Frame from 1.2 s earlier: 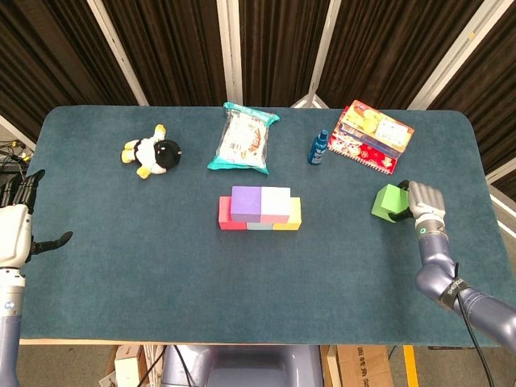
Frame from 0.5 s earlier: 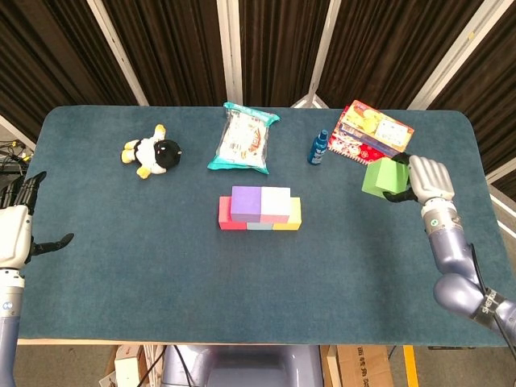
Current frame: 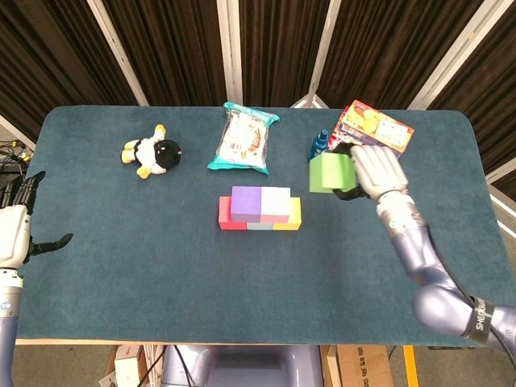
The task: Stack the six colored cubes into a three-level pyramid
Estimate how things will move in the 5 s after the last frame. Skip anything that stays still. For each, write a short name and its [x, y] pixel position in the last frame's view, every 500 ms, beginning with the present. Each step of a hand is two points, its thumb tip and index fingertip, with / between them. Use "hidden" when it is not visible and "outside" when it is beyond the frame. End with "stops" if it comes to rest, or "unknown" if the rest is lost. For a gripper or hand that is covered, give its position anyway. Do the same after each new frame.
green cube: [332, 173] [299, 179] [277, 186] [269, 190] [264, 193] [262, 193] [260, 196] [264, 194] stops
right robot hand: [334, 190]/[333, 151] [300, 196]/[299, 157] [277, 203]/[277, 164] [269, 208]/[269, 168] [265, 211]/[265, 171] [263, 211]/[263, 171] [260, 214]/[261, 173] [264, 212]/[264, 171] [265, 213]/[263, 161] [264, 212]/[260, 157] [263, 211]/[257, 155]

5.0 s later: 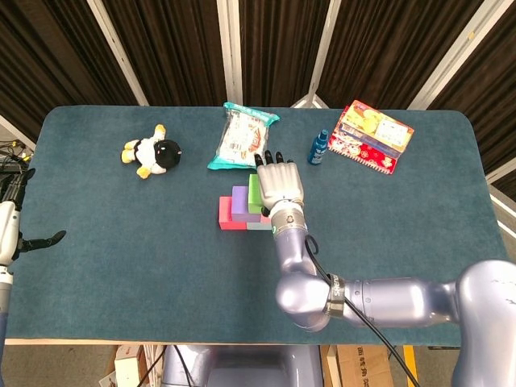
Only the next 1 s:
right robot hand: [263, 211]/[257, 155] [289, 203]/[283, 144] [360, 198]/[366, 139]

